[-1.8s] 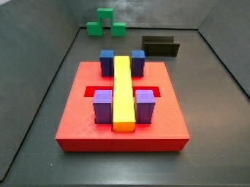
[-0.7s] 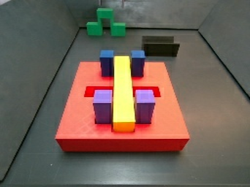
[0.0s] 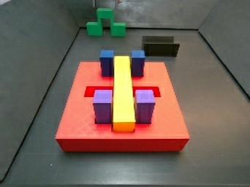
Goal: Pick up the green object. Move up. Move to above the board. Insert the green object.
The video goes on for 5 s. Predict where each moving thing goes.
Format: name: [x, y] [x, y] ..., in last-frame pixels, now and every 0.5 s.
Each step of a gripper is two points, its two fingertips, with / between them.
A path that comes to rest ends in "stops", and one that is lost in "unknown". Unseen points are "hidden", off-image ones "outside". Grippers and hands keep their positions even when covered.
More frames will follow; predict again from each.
green arch-shaped block: [106, 23] [105, 23] [105, 23] [105, 23] [105, 23] [105, 23] [103, 21] [102, 20] [102, 20] [101, 21] hidden
gripper: [116, 9]/[95, 6] [113, 12]/[93, 10] [112, 14]/[92, 12] [112, 16]/[92, 14] [112, 16]/[92, 14] [112, 16]/[92, 14] [107, 15]/[98, 14] [106, 13]/[97, 12] [106, 12]/[97, 11] [106, 6]/[96, 6] outside

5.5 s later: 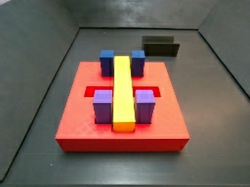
green arch-shaped block: hidden hidden hidden [117, 0] [119, 2] [125, 28] [129, 48] [128, 57] [126, 61] [123, 62] [122, 66]
gripper: outside outside outside outside outside [135, 5]/[110, 5] [140, 35]/[118, 35] [139, 44]/[117, 43] [135, 48]/[114, 48] [133, 50]/[112, 49] [132, 55]/[112, 55]

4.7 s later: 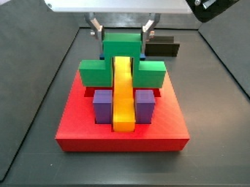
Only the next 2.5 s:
green arch-shaped block: [122, 63] [123, 68] [122, 71] [124, 74] [124, 75] [122, 78]
gripper: [132, 50]/[112, 50] [132, 56]/[112, 57] [132, 59]/[111, 59] [133, 63]/[114, 63] [132, 62]/[113, 62] [131, 65]/[112, 65]

